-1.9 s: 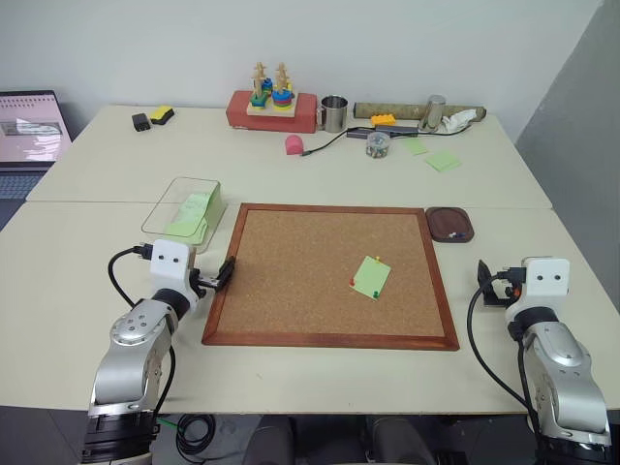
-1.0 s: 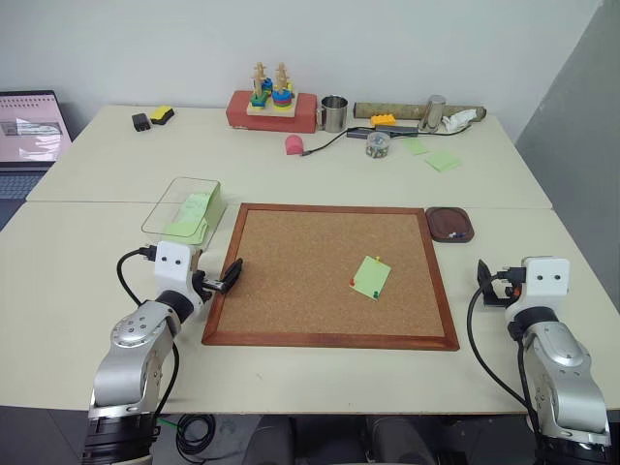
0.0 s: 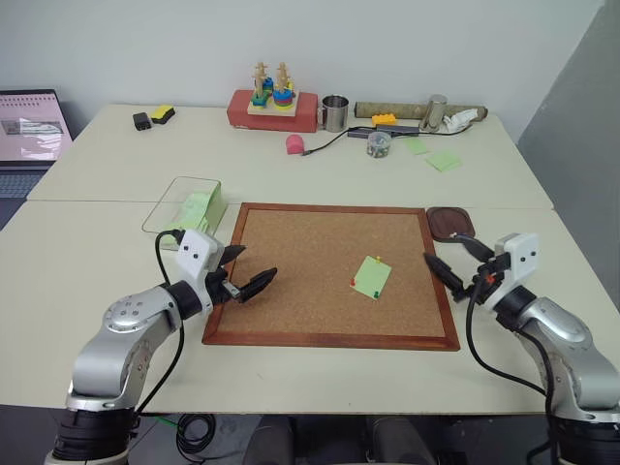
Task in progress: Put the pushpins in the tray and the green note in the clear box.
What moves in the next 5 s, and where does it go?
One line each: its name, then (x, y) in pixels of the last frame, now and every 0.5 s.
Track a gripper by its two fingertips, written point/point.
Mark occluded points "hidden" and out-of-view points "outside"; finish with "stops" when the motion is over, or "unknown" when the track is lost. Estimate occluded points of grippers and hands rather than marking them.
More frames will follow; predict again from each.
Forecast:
left gripper: (277, 269)/(246, 247) (303, 276)/(284, 257) (314, 280)/(305, 269) (312, 288)/(308, 283) stops
right gripper: (424, 254)/(455, 235) (395, 261)/(423, 240) (377, 263)/(403, 240) (367, 264)/(393, 242) (359, 266)/(386, 245) (366, 261)/(374, 254) (369, 258)/(373, 254) (373, 248)/(376, 244) (403, 230)/(406, 227) (436, 223)/(440, 220) (445, 217)/(462, 214)

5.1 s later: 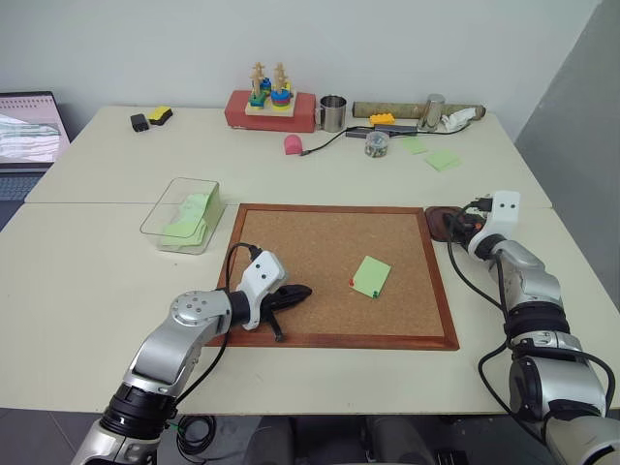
right gripper: (444, 215)/(465, 213) (446, 188)/(479, 187) (374, 289)/(391, 259) (360, 299)/(372, 277) (359, 295)/(364, 287) (363, 282)/(365, 277) (377, 258)/(379, 253) (412, 236)/(415, 233) (439, 219)/(445, 216) (428, 220)/(460, 210) (430, 204)/(466, 195)

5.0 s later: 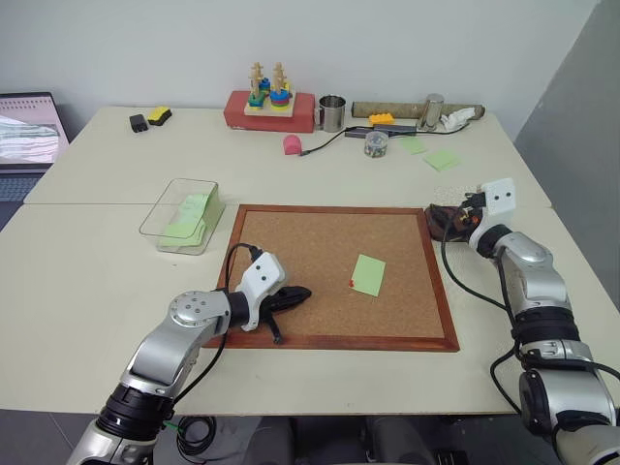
right gripper: (430, 204)/(466, 195) (395, 235)/(425, 218) (360, 265)/(384, 240) (331, 291)/(350, 260) (335, 286)/(347, 265) (339, 282)/(345, 271) (350, 264)/(352, 259) (395, 230)/(397, 226) (436, 209)/(440, 206) (442, 214)/(451, 210) (431, 206)/(464, 201)

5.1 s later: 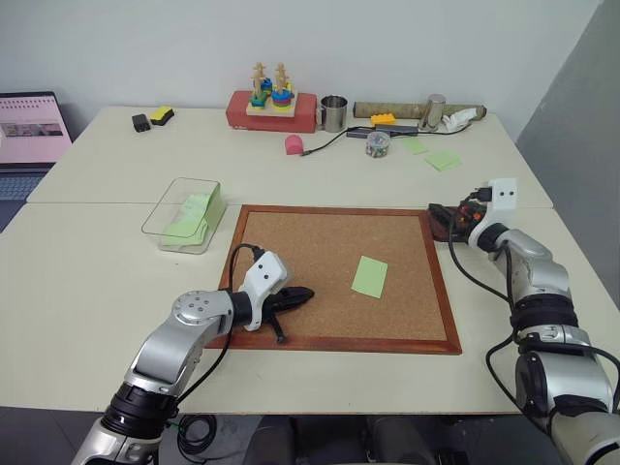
left gripper: (314, 294)/(311, 290) (315, 294)/(312, 290) (315, 294)/(312, 290) (316, 293)/(313, 289) (320, 291)/(317, 287) (340, 288)/(335, 276) (355, 295)/(344, 266) (364, 297)/(354, 263) (361, 302)/(352, 265) stops
right gripper: (429, 204)/(467, 199) (420, 214)/(457, 206) (419, 213)/(454, 203) (405, 237)/(430, 217) (380, 298)/(393, 261) (377, 294)/(392, 257) (377, 296)/(392, 260) (377, 296)/(393, 260) (371, 297)/(386, 260) (365, 292)/(377, 258) (368, 285)/(373, 272)

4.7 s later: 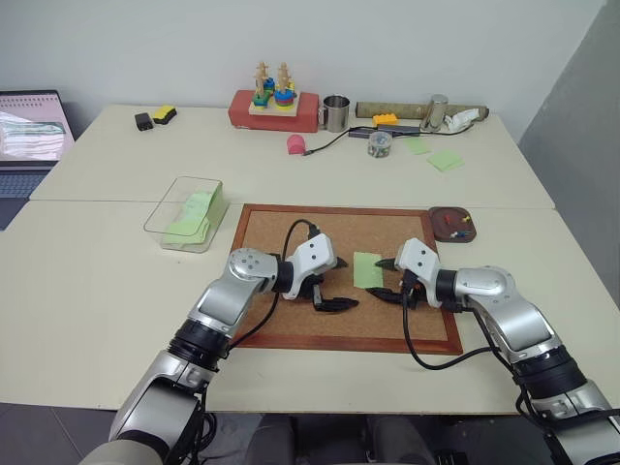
green paper note: (368, 270) (365, 264) (364, 264) (363, 264) (363, 264) (363, 263) (364, 260) (364, 251) (361, 228) (357, 206) (355, 208)
left gripper: (359, 302)/(349, 265) (359, 302)/(349, 265) (357, 293)/(344, 259) (356, 293)/(342, 259) (354, 295)/(341, 260) (353, 296)/(340, 261) (355, 297)/(341, 262) (355, 290)/(343, 259) (350, 253)/(342, 240) (348, 220)/(343, 223) (355, 208)/(350, 212)
right gripper: (365, 290)/(375, 264) (369, 282)/(372, 278) (377, 280)/(380, 276) (370, 280)/(382, 265) (358, 281)/(375, 257) (349, 280)/(368, 254) (354, 272)/(365, 257) (365, 258)/(370, 255) (364, 234)/(369, 238) (361, 211)/(367, 222) (356, 213)/(364, 224)

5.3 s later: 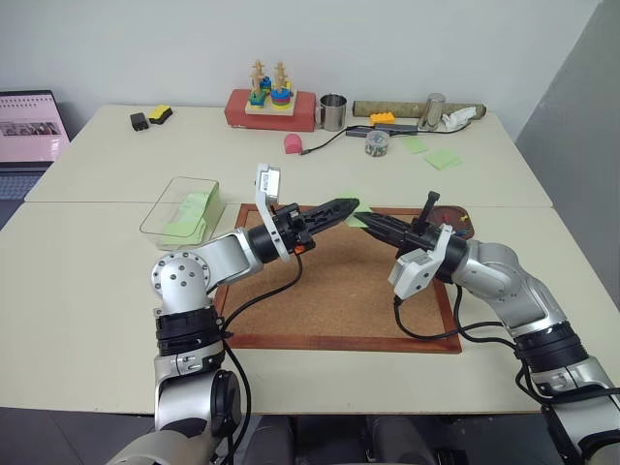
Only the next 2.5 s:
green paper note: (354, 208) (335, 196) (311, 180) (288, 165) (170, 169) (180, 210)
left gripper: (359, 201)/(355, 205) (338, 191)/(334, 193) (311, 176)/(308, 178) (285, 161)/(282, 164) (170, 166)/(168, 169) (180, 194)/(173, 196)
right gripper: (354, 214)/(361, 226) (353, 219)/(367, 214) (352, 225)/(372, 197) (351, 231)/(378, 180) (309, 248)/(330, 199) (311, 242)/(333, 195)

